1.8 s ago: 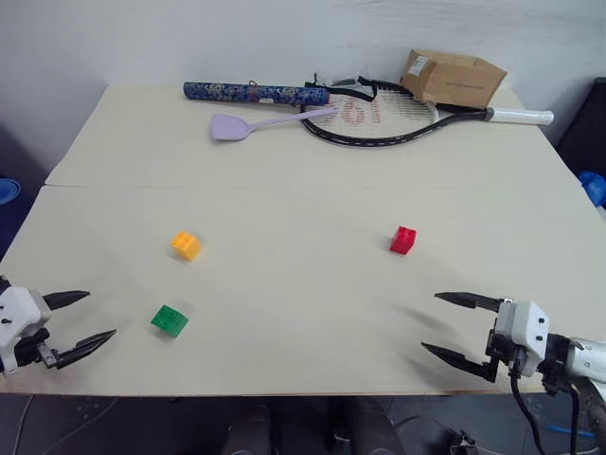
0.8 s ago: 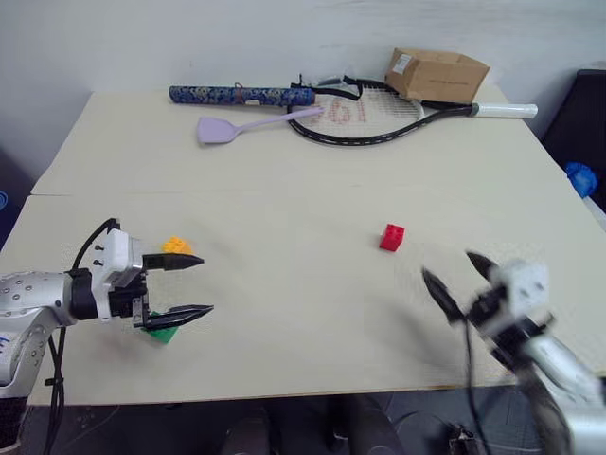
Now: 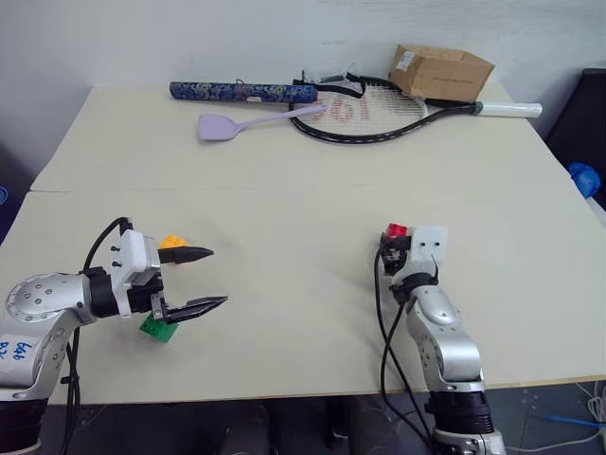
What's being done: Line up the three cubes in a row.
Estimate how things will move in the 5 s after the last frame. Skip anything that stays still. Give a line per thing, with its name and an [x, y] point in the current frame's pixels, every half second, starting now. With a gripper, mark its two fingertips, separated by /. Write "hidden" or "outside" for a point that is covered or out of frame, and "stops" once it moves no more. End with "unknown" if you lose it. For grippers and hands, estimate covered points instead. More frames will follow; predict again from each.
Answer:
red toy brick: [396, 236] [377, 276] [362, 302] [359, 304] [363, 305] [363, 305] [365, 302] [362, 300] [355, 304] stops
yellow toy brick: [173, 248] [175, 248] [177, 248] [180, 248] [185, 246] [185, 245] [183, 246] stops
left gripper: [214, 252]/[228, 298] [215, 252]/[229, 298] [208, 251]/[222, 297] [130, 275]/[155, 311] [79, 298]/[110, 329] [169, 275]/[185, 322] [197, 271]/[207, 321] [189, 271]/[200, 319] [166, 270]/[183, 314] [103, 285]/[132, 319] [119, 312]/[151, 342]
right gripper: [406, 237]/[383, 233] [383, 268]/[372, 282] [363, 282]/[364, 316] [378, 275]/[380, 321] [395, 277]/[387, 324] [363, 287]/[355, 322] [358, 288]/[355, 316] [358, 282]/[358, 313] [359, 271]/[363, 314] [383, 259]/[384, 311] [378, 271]/[379, 328]

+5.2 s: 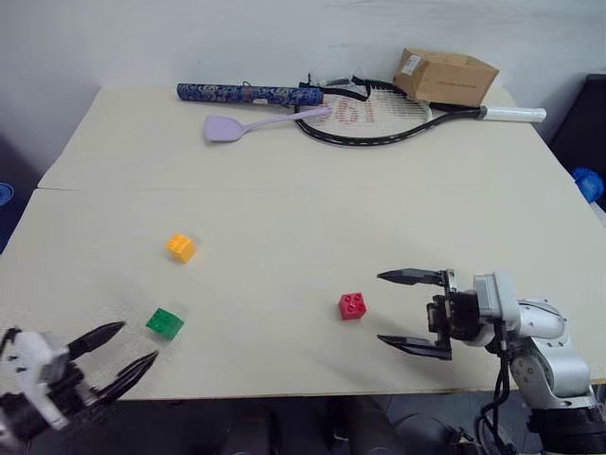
green toy brick: [165, 323] [169, 321] [196, 304] [285, 299] [292, 302] [286, 301] stops
yellow toy brick: [181, 247] [186, 245] [196, 241] [191, 243] [192, 243] [188, 243] [192, 243] [192, 243] [187, 248] [197, 270] [214, 297]
left gripper: [125, 322]/[158, 352] [164, 308]/[190, 323] [206, 292]/[217, 312] [293, 288]/[298, 312] [302, 292]/[304, 315] [226, 287]/[238, 321] [88, 290]/[129, 306] [152, 235]/[185, 252] [185, 240]/[202, 252] [201, 260]/[207, 282] [219, 286]/[221, 313]
right gripper: [376, 276]/[377, 336] [374, 275]/[374, 334] [387, 284]/[385, 341] [423, 277]/[413, 330] [422, 279]/[409, 331] [414, 267]/[402, 319] [406, 254]/[394, 304] [403, 249]/[388, 299] [407, 258]/[390, 306] [425, 269]/[409, 318] [430, 268]/[418, 317]

